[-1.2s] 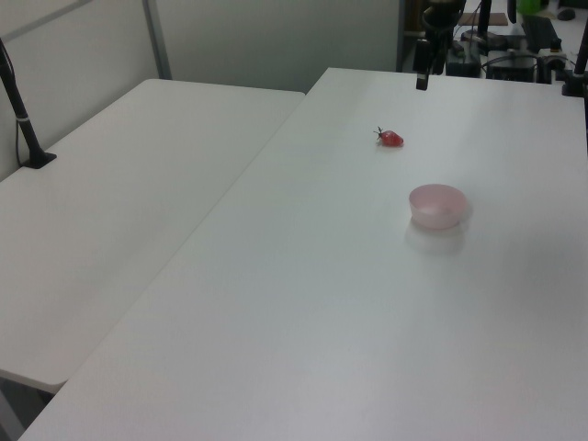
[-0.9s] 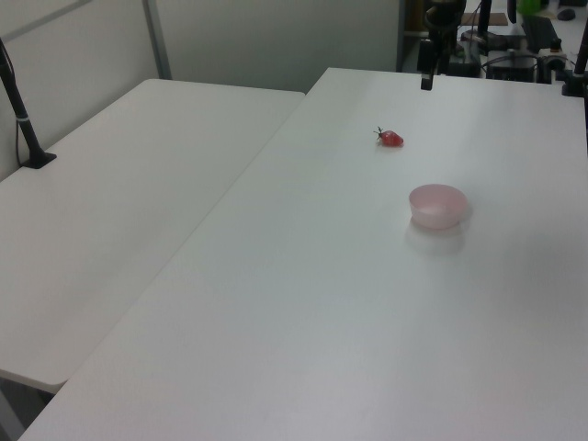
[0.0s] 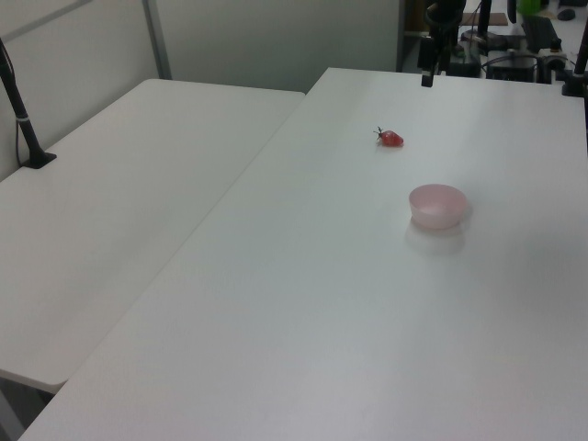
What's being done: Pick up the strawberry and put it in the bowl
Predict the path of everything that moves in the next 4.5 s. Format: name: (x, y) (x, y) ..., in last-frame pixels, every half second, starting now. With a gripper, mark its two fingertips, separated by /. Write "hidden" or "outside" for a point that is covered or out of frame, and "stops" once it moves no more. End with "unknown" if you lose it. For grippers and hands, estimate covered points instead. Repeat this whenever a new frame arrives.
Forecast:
red strawberry: (390, 139) (390, 139) (390, 139) (390, 139) (390, 140) (388, 129) (393, 118) (410, 151) (431, 199) (443, 205)
gripper: (442, 71)/(427, 86) (441, 70)/(425, 86) (409, 95)/(391, 111) (390, 123)/(373, 140) (388, 131)/(377, 145) (383, 132)/(377, 141) (380, 92)/(374, 100) (399, 152)/(397, 162) (413, 179)/(412, 198) (435, 98)/(424, 116)

